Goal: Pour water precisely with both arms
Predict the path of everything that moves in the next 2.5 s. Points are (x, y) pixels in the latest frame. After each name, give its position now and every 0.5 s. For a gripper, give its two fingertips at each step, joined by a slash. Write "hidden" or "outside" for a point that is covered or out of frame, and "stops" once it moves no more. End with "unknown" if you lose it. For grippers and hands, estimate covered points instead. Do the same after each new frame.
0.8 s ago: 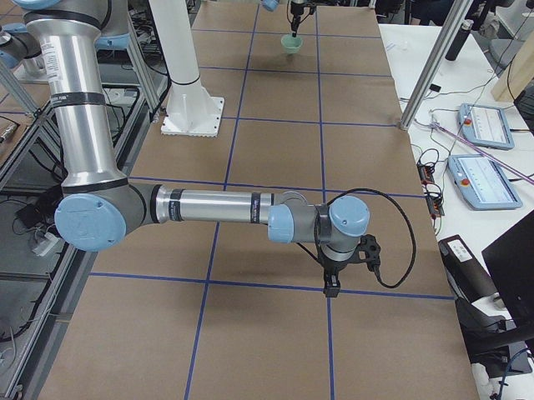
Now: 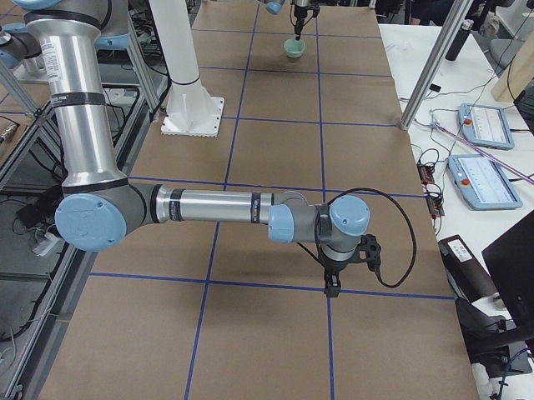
robot's left gripper: (298, 40)/(297, 41) (304, 28)/(300, 34) (310, 6)/(307, 13) outside stops

